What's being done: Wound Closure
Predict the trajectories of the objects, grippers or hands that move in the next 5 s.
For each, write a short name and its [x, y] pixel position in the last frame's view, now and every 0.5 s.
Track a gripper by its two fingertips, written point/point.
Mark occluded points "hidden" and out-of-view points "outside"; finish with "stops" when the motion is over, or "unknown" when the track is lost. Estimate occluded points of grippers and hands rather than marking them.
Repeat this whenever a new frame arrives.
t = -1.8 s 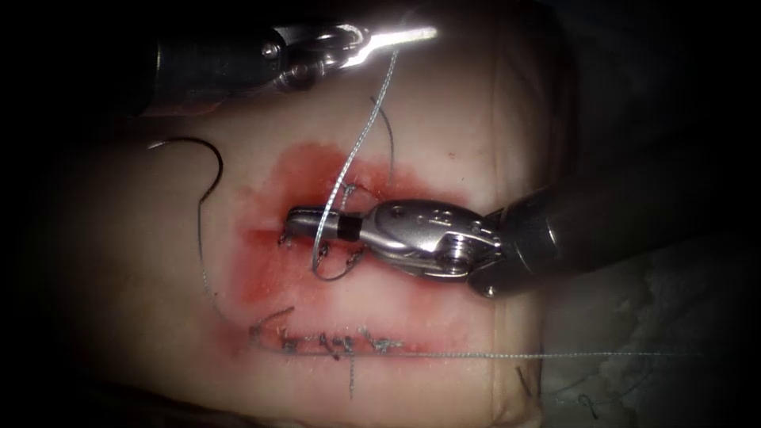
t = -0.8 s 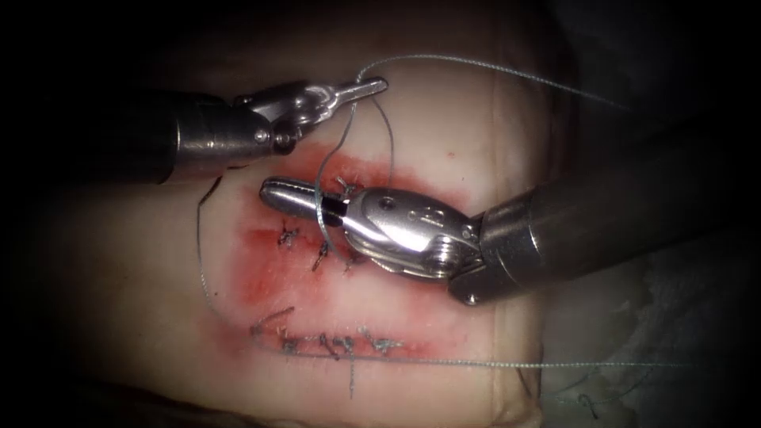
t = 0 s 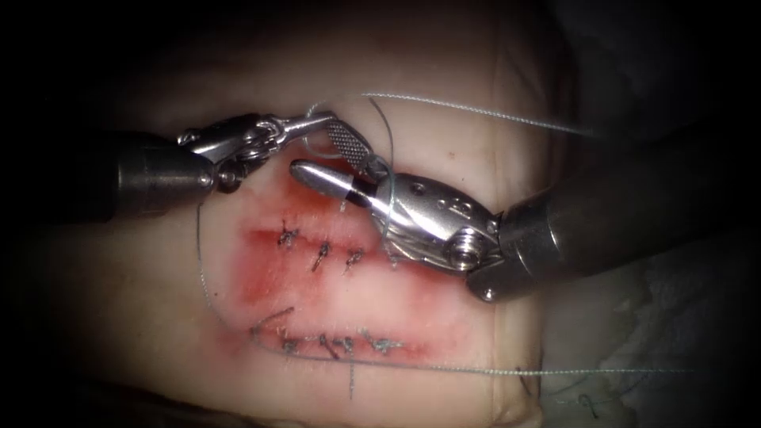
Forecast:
grey braided suture thread: [416, 244] [414, 245] [415, 248] [420, 245] [421, 241] [420, 244] [421, 249] [420, 255] [420, 257] [422, 260] [422, 252]
left gripper: [333, 114]/[334, 120] [315, 140]/[316, 147] [331, 163]/[332, 172] [380, 156]/[381, 165] [391, 131]/[392, 140] [378, 133]/[379, 141] [365, 152]/[366, 160] [347, 172]/[348, 180] [345, 176]/[346, 184] [353, 183]/[354, 191] [367, 176]/[369, 184]
right gripper: [291, 166]/[329, 121] [313, 165]/[351, 128] [325, 168]/[361, 137] [323, 192]/[351, 161] [312, 236]/[326, 191] [306, 248]/[309, 206] [313, 218]/[314, 193] [333, 162]/[337, 150] [356, 149]/[363, 141] [370, 152]/[378, 144] [364, 166]/[372, 158]

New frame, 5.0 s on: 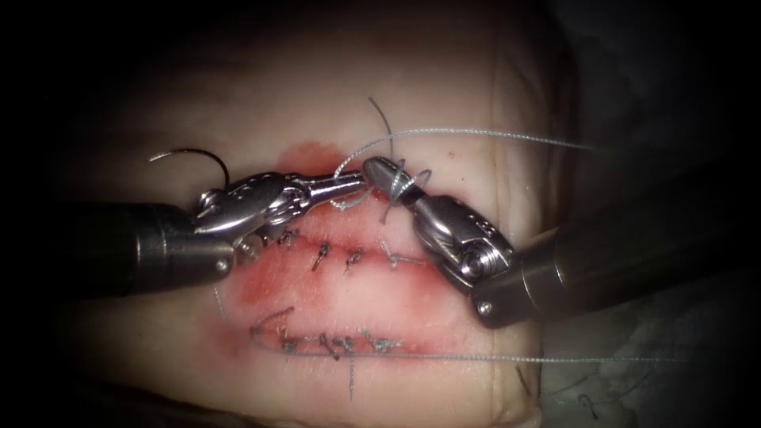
grey braided suture thread: [422, 252] [424, 256] [424, 251] [424, 247] [424, 245] [423, 245] [422, 245] [419, 236] [421, 219] stops
left gripper: [367, 176]/[369, 184] [370, 195]/[371, 203] [375, 182]/[376, 190] [380, 171]/[381, 179] [383, 168]/[385, 176] [377, 166]/[379, 174] [373, 165]/[374, 174] [339, 103]/[340, 112] [354, 36]/[356, 43] [372, 5]/[373, 9] outside
right gripper: [364, 166]/[372, 158] [356, 170]/[365, 162] [352, 159]/[394, 134] [355, 144]/[398, 120] [354, 137]/[395, 113] [350, 128]/[390, 104] [367, 117]/[380, 107] [372, 151]/[378, 141] [375, 201]/[380, 192] [370, 241]/[374, 232] [359, 256]/[362, 247]

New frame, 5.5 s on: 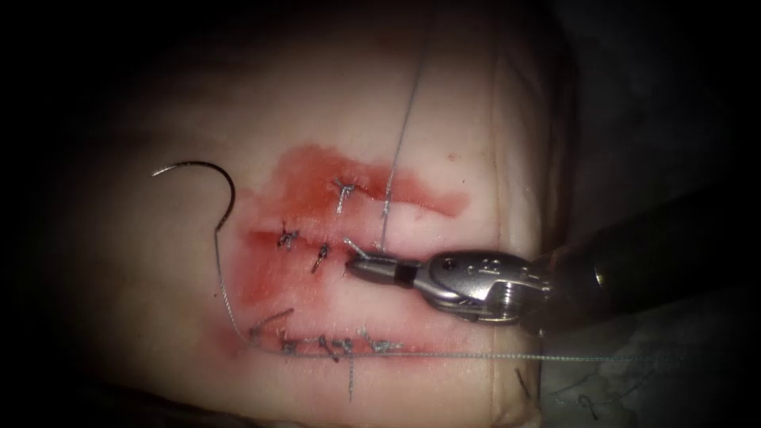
grey braided suture thread: [426, 220] [426, 220] [426, 220] [424, 221] [416, 226] [419, 227] [422, 228] [424, 226] [419, 228] [418, 232] [421, 237]
left gripper: outside outside outside outside outside outside [490, 0]/[491, 6] [419, 60]/[420, 68] [339, 89]/[340, 96] [333, 84]/[335, 90] [357, 73]/[359, 79]
right gripper: [346, 266]/[350, 258] [343, 268]/[346, 260] [338, 272]/[342, 263] [341, 281]/[347, 264] [365, 311]/[380, 254] [331, 227]/[342, 191] [297, 142]/[303, 128] [350, 86]/[356, 78] [358, 49]/[364, 42] [354, 68]/[360, 60] [346, 90]/[352, 81]

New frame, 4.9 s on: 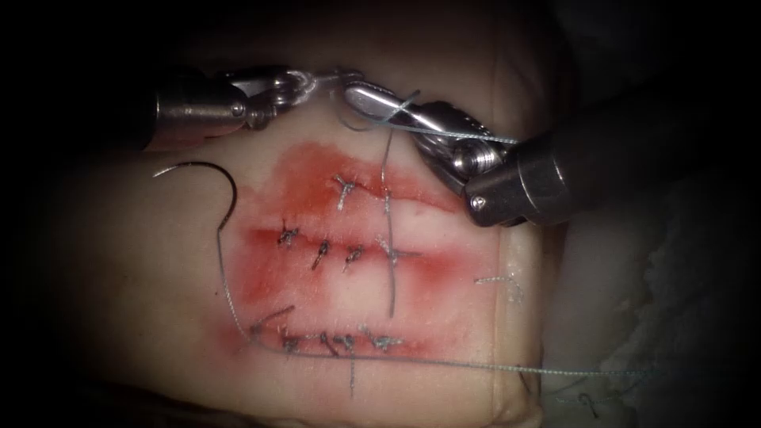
grey braided suture thread: [421, 239] [420, 229] [419, 223] [423, 232] [427, 238] [429, 246] [429, 253] [428, 256] stops
left gripper: [359, 73]/[360, 78] [351, 76]/[352, 82] [348, 87]/[349, 93] [367, 122]/[369, 130] [380, 145]/[381, 153] [389, 166]/[390, 175] [397, 187]/[397, 196] [388, 196]/[387, 205] [378, 205]/[377, 214] [369, 214]/[366, 224] [369, 214]/[366, 224]
right gripper: [345, 92]/[351, 82] [353, 84]/[358, 75] [356, 90]/[360, 81] [339, 156]/[339, 143] [348, 213]/[341, 190] [383, 255]/[361, 229] [427, 291]/[389, 266] [417, 295]/[385, 276] [406, 299]/[382, 286] [396, 303]/[378, 296] [402, 306]/[381, 299]

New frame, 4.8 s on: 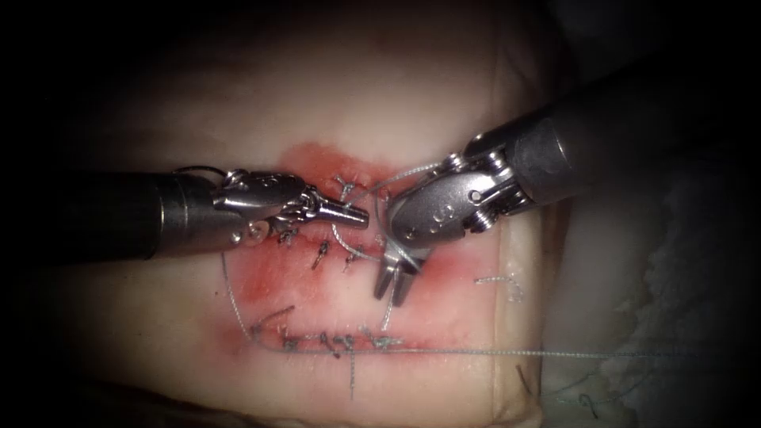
grey braided suture thread: [427, 260] [427, 260] [427, 260] [422, 254] [415, 259] [409, 258] [399, 267] [388, 279] [394, 282] [401, 282] [409, 267]
left gripper: [369, 214]/[366, 224] [369, 214]/[366, 224] [366, 216]/[364, 226] [345, 221]/[342, 231] [316, 262]/[313, 272] [296, 277]/[294, 287] [275, 343]/[272, 349] [253, 423]/[249, 423] [270, 426]/[265, 426] [281, 426]/[277, 426] [298, 379]/[293, 386]
right gripper: [396, 304]/[377, 297] [410, 309]/[388, 301] [403, 307]/[395, 303] [418, 231]/[411, 226] [387, 190]/[385, 182] [373, 163]/[374, 155] [376, 132]/[379, 124] [384, 100]/[387, 91] [391, 104]/[395, 95] [402, 107]/[406, 97] [413, 101]/[429, 81]

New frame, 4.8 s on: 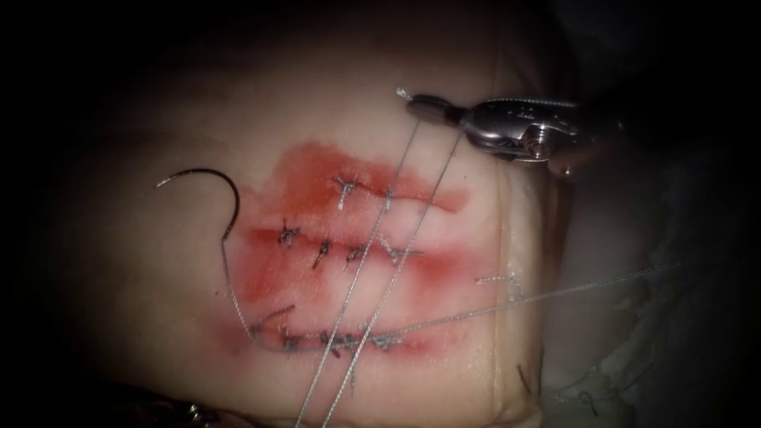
grey braided suture thread: [404, 282] [416, 246] [420, 251] [415, 254] [413, 256] [413, 256] [417, 252] [420, 249] [423, 246] [424, 242] [424, 237]
left gripper: [284, 426]/[279, 426] [320, 307]/[314, 322] [416, 143]/[413, 155] [426, 95]/[424, 105] [428, 100]/[428, 109] [417, 107]/[417, 115] [444, 95]/[444, 104] [439, 104]/[439, 114] [414, 128]/[414, 137] [392, 144]/[392, 153] [373, 149]/[373, 157]
right gripper: [407, 107]/[411, 97] [423, 92]/[455, 56] [380, 153]/[404, 109] [350, 213]/[342, 188] [312, 209]/[313, 195] [332, 176]/[337, 164] [333, 191]/[337, 181] [333, 192]/[337, 181] [333, 182]/[338, 171] [345, 160]/[358, 147] [376, 119]/[408, 103]

